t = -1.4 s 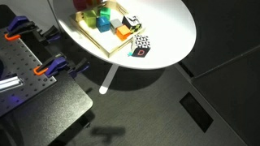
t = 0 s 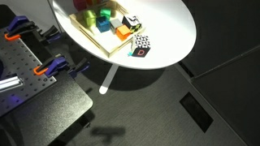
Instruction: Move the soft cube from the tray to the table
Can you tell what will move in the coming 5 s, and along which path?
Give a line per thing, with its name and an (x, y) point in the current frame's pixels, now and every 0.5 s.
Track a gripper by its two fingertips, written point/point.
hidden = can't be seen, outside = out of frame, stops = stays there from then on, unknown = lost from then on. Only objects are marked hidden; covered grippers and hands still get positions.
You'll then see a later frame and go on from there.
black robot gripper: outside outside outside outside outside outside outside outside outside (117, 0)/(127, 6) (120, 3)/(130, 11)

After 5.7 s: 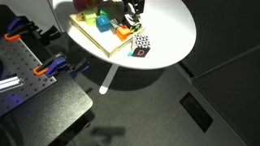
soft cube with checkered side: (132, 24) (132, 22) (133, 19) (137, 18) (142, 20) (148, 21) (149, 28) (147, 35) (143, 39) stops
soft cube with letter D: (141, 46) (141, 46) (141, 46) (141, 46) (141, 46) (141, 46) (141, 48) (141, 53) stops
black robot gripper: (126, 13)/(136, 21) (130, 14)/(134, 19) (132, 11)/(134, 14) (136, 10)/(138, 12) (142, 11)/(144, 13) (149, 12)/(151, 15) (151, 17)/(153, 21) (147, 20)/(150, 26) (142, 10)/(149, 20) (136, 5)/(144, 13) (129, 1)/(137, 7)

